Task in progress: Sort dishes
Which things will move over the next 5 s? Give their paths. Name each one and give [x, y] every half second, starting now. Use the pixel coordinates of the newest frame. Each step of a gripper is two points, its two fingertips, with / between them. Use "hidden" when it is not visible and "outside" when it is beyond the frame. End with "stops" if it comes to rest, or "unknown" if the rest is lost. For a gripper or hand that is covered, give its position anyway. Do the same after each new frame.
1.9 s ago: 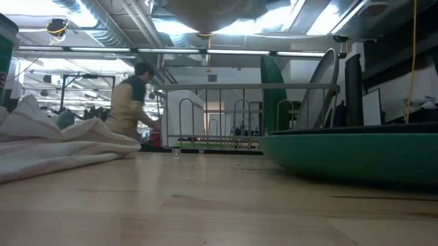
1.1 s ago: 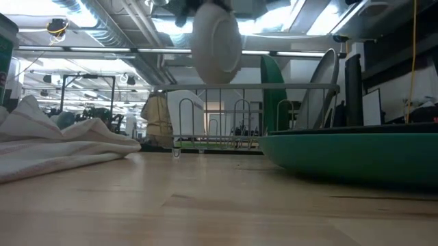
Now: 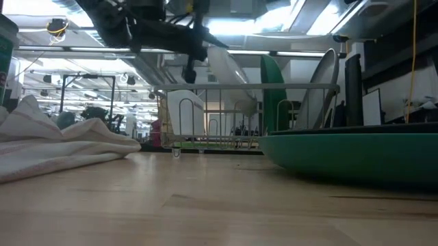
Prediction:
white plate: [233, 81] [236, 87] [238, 92] [240, 92] [241, 96] [242, 102] [242, 104] [242, 105] [237, 106] stops
robot's left gripper: [228, 49]/[229, 48] [235, 60]/[235, 59] [231, 63]/[232, 61] [239, 62]/[240, 60] [239, 64]/[240, 62] [240, 73]/[241, 71] [240, 73]/[241, 71] [240, 73]/[242, 71] [240, 76]/[245, 67] [244, 74]/[250, 65] [250, 71]/[251, 69]

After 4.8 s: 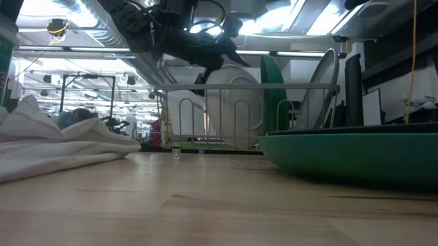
white plate: [235, 107] [237, 106] [240, 107] [243, 107] [245, 109] [247, 111] [253, 112] [258, 117] stops
robot's left gripper: [246, 72]/[250, 66] [250, 70]/[251, 69] [239, 72]/[240, 72] [249, 71]/[249, 70] [247, 77]/[248, 75] [246, 80]/[251, 73] [255, 79]/[261, 72] [253, 83]/[259, 77] [248, 69]/[254, 64] [242, 53]/[248, 49] [255, 24]/[256, 19]
robot's right gripper: [349, 5]/[349, 7] [349, 6]/[349, 7] [348, 5]/[349, 7] [347, 5]/[348, 7] [348, 6]/[348, 8] [348, 6]/[349, 8] [351, 6]/[351, 8] [354, 6]/[355, 9] [355, 6]/[355, 9] [373, 34]/[373, 36] [371, 84]/[370, 87]

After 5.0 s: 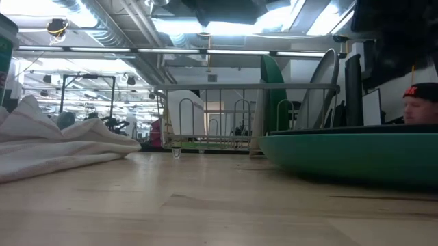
black plate: [373, 140] [373, 140] [373, 137] [377, 137] [382, 138] [373, 117] [364, 77] [363, 66] [356, 46] [346, 40] [337, 34]
robot's left gripper: [255, 24]/[256, 19] [260, 83]/[260, 82] [266, 88]/[267, 87] [266, 88]/[267, 88] [266, 88]/[267, 88] [275, 73]/[272, 76] [277, 64]/[268, 72] [275, 54]/[263, 63] [276, 63]/[264, 73] [271, 64]/[269, 65] [264, 53]/[263, 53]
robot's right gripper: [371, 84]/[370, 87] [380, 102]/[381, 105] [389, 132]/[390, 133] [389, 135]/[390, 136] [384, 134]/[385, 134] [381, 119]/[382, 120] [378, 106]/[379, 107] [381, 106]/[381, 106] [378, 95]/[378, 96] [368, 90]/[368, 91] [354, 88]/[354, 90]

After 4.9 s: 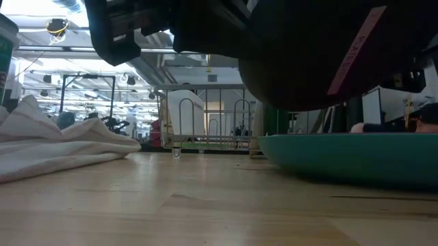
black plate: [339, 34] [331, 32] [288, 16] [240, 17] [235, 56] [234, 74] [239, 87] [241, 93] [241, 105] [240, 113] [240, 116]
robot's left gripper: [265, 54]/[264, 55] [255, 54]/[255, 54] outside outside [235, 32]/[235, 32] [231, 47]/[231, 47] [236, 56]/[236, 56] [240, 57]/[240, 57] [239, 68]/[239, 68] [241, 86]/[242, 84] [240, 84]/[245, 77]
robot's right gripper: [354, 88]/[355, 90] [355, 65]/[357, 78] [346, 25]/[343, 42] outside [360, 6]/[356, 17] [359, 12]/[356, 21] [359, 12]/[356, 21] [359, 12]/[356, 21] [359, 15]/[357, 25] [359, 18]/[356, 27] [357, 22]/[354, 31]

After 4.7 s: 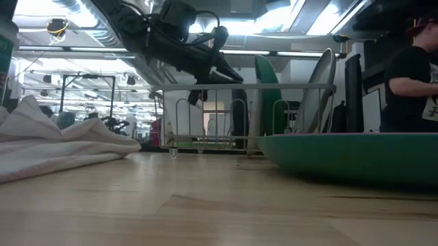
robot's left gripper: [240, 85]/[242, 82] [241, 84]/[245, 76] [238, 65]/[242, 57] [253, 27]/[255, 17] outside [264, 104]/[255, 108] [282, 87]/[276, 94] [281, 92]/[276, 99] stops
robot's right gripper: [358, 20]/[356, 29] [357, 22]/[354, 31] [371, 19]/[366, 30] [378, 42]/[372, 52] [383, 88]/[381, 95] [390, 105]/[393, 113] [384, 108]/[390, 115] [393, 121]/[400, 127] [391, 124]/[398, 130] [389, 133]/[396, 139] [389, 134]/[393, 137]

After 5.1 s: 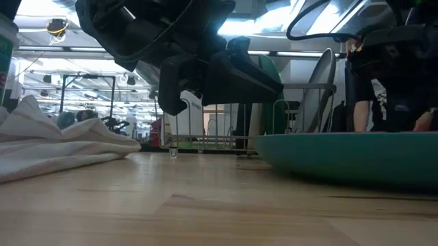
teal plate: [372, 157] [366, 158] [364, 159] [364, 159] [364, 159] [364, 159] [364, 159] [364, 159] [362, 159] [356, 160] [350, 160]
pink plate: [372, 145] [374, 142] [375, 141] [375, 141] [375, 141] [375, 141] [375, 141] [375, 141] [375, 139] [376, 135] [376, 131]
robot's left gripper: [281, 91]/[276, 98] [282, 88]/[277, 95] [282, 86]/[276, 94] [286, 68]/[277, 79] [285, 72]/[278, 83] [284, 73]/[277, 84] [284, 73]/[277, 84] [284, 73]/[277, 84] [284, 73]/[277, 84] [284, 73]/[277, 84] [277, 80]/[267, 92]
robot's right gripper: [390, 135]/[392, 136] [400, 134]/[400, 134] [404, 126]/[404, 126] [391, 90]/[391, 90] [382, 91]/[384, 93] [385, 109]/[396, 118] [400, 137]/[413, 145] [401, 136]/[410, 143] [407, 139]/[408, 140] outside [437, 118]/[437, 118]

